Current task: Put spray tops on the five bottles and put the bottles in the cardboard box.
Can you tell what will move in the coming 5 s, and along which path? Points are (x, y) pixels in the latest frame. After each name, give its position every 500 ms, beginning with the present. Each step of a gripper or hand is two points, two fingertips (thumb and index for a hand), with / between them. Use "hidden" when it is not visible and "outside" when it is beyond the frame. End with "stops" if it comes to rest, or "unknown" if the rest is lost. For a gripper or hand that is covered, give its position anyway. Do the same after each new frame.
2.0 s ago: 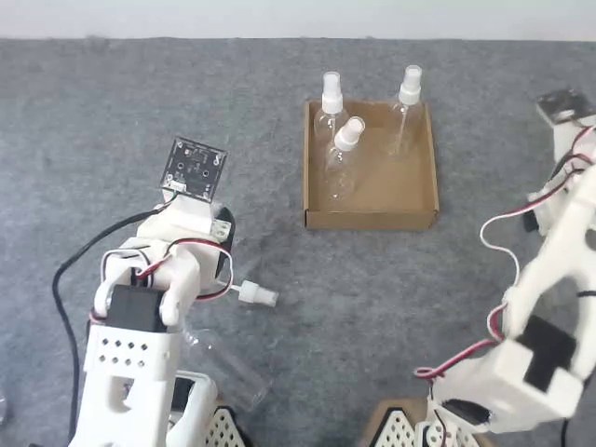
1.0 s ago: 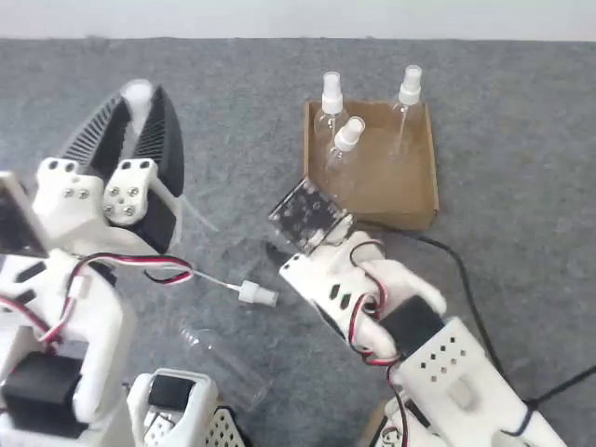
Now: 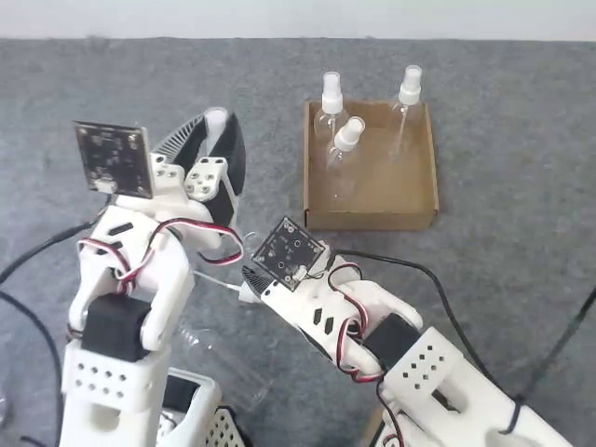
white spray top with tube: (219, 146) (233, 158) (257, 182) (268, 194) (270, 194) (278, 197) (274, 196) (273, 198) (272, 201) (304, 171) (278, 129)
clear plastic bottle: (267, 261) (270, 256) (279, 248) (283, 245) (282, 245) (283, 246) (282, 246) (282, 247) (281, 248) (313, 220) (292, 185)
left gripper: (204, 115)/(233, 112) (217, 129)/(246, 127) (231, 145)/(269, 151) (226, 138)/(267, 148) (222, 131)/(248, 136) (241, 150)/(266, 159) (238, 124)/(265, 131) (236, 122)/(264, 128) (235, 135)/(262, 141) (183, 166)/(212, 169) (240, 205)/(281, 227)
right gripper: (242, 266)/(277, 233) (243, 265)/(271, 224) (252, 249)/(282, 210) (252, 236)/(287, 204) (252, 233)/(287, 204) (254, 235)/(289, 202) (254, 233)/(288, 203) (253, 233)/(288, 205) (253, 235)/(288, 207) (282, 202)/(322, 179) (261, 170)/(306, 149)

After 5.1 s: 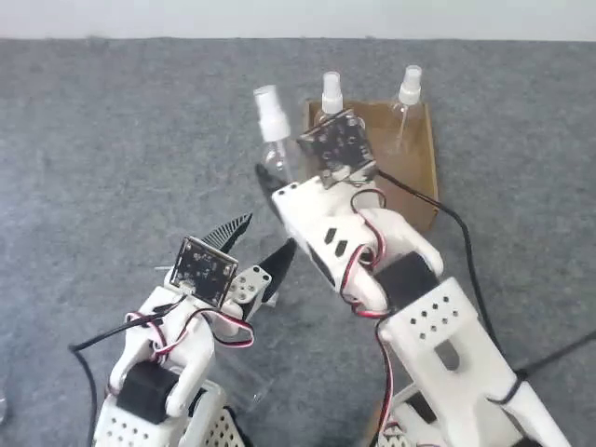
white spray top with tube: (273, 121) (278, 152) (323, 138) (380, 113) (424, 95) (419, 105) (415, 110) stops
clear plastic bottle: (288, 178) (289, 205) (328, 188) (376, 160) (414, 139) (409, 147) (406, 152) stops
right gripper: (257, 164)/(303, 142) (256, 190)/(302, 168) (300, 171)/(344, 155) (354, 141)/(396, 133) (397, 119)/(437, 117) (391, 125)/(431, 123) (388, 129)/(427, 127) stops

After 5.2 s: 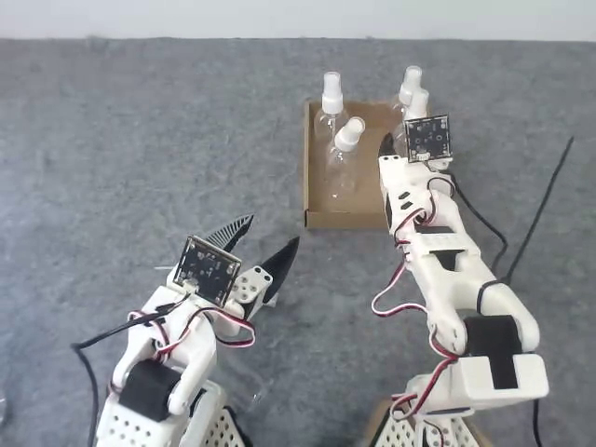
white spray top with tube: (416, 113) (420, 115) (422, 120) (418, 125) hidden hidden (418, 127) stops
left gripper: (253, 214)/(300, 236) (253, 214)/(300, 236) (253, 214)/(300, 236) (253, 214)/(299, 236) (249, 225)/(293, 248) (237, 250)/(276, 278) (226, 276)/(260, 309) (169, 240)/(217, 254) (126, 217)/(174, 212) (72, 156)/(122, 147) (20, 102)/(68, 93)
right gripper: (389, 132)/(426, 130) (390, 133)/(431, 130) (391, 133)/(446, 129) (392, 127)/(457, 120) (394, 146)/(460, 138) (398, 212)/(461, 201) (402, 277)/(461, 265) (401, 294)/(461, 285) (400, 299)/(459, 291) (399, 307)/(457, 297) (399, 310)/(456, 300)

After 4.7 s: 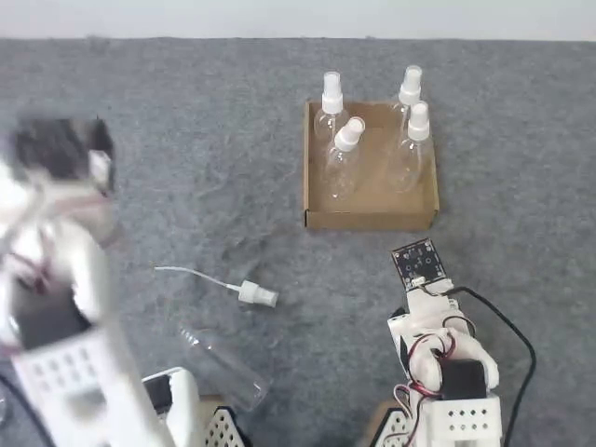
clear plastic bottle: (227, 369) (227, 369) (254, 352) (298, 346) (341, 340) (367, 336) stops
left gripper: (48, 127)/(100, 117) (2, 86)/(48, 77) (6, 91)/(52, 86) (21, 112)/(68, 106) (36, 132)/(84, 127) (51, 150)/(99, 146) (65, 163)/(115, 163) (80, 176)/(130, 179) (90, 184)/(142, 181) (137, 215)/(190, 212) (153, 226)/(203, 224)
human hand: outside (203, 424)/(224, 368) (214, 402)/(259, 348) outside outside outside outside outside outside outside outside

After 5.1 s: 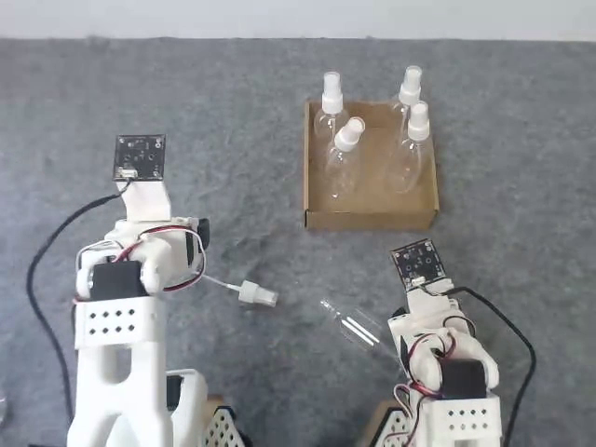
white spray top with tube: (243, 290) (243, 290) (243, 290) (243, 290) (243, 290) (243, 290) (243, 290) hidden hidden (233, 284) (229, 265)
clear plastic bottle: (367, 336) (367, 336) (367, 336) hidden hidden hidden hidden (546, 318) stops
left gripper: (154, 227)/(204, 225) (154, 227)/(204, 225) (154, 227)/(204, 225) (154, 227)/(204, 225) (159, 231)/(208, 235) (164, 235)/(213, 244) (177, 241)/(223, 259) (227, 261)/(255, 297) (245, 271)/(263, 307) (249, 269)/(262, 288) (235, 244)/(250, 253)
right gripper: (399, 310)/(456, 300) (413, 318)/(460, 273) (389, 321)/(431, 265) (341, 346)/(365, 300) (390, 331)/(418, 296) (439, 315)/(471, 291) (484, 300)/(520, 287) (512, 289)/(551, 281) (518, 287)/(557, 279) stops

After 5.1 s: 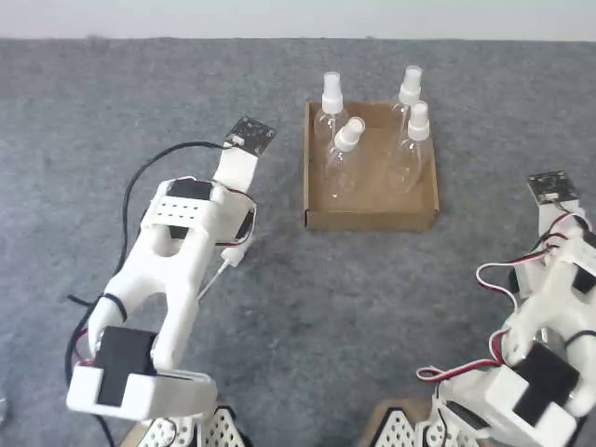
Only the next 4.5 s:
white spray top with tube: (228, 261) (227, 261) (218, 251) (205, 228) (211, 226) (212, 230) (212, 227) (191, 196) (131, 150) (87, 144)
clear plastic bottle: (546, 318) (546, 318) (546, 318) (546, 318) (552, 317) (559, 298) hidden hidden hidden hidden
left gripper: (231, 237)/(247, 245) (233, 239)/(249, 247) (226, 221)/(244, 229) (211, 185)/(232, 187) (209, 189)/(231, 191) (211, 195)/(232, 197) (210, 192)/(231, 195) (184, 165)/(209, 166) (111, 121)/(145, 118) (59, 107)/(98, 102)
right gripper: (518, 287)/(557, 279) (518, 287)/(557, 279) (518, 287)/(557, 279) (518, 287)/(557, 279) (527, 273)/(565, 267) (527, 279)/(565, 275) (525, 267)/(563, 262) (468, 247)/(507, 235) (332, 251)/(368, 225) (251, 277)/(284, 244)

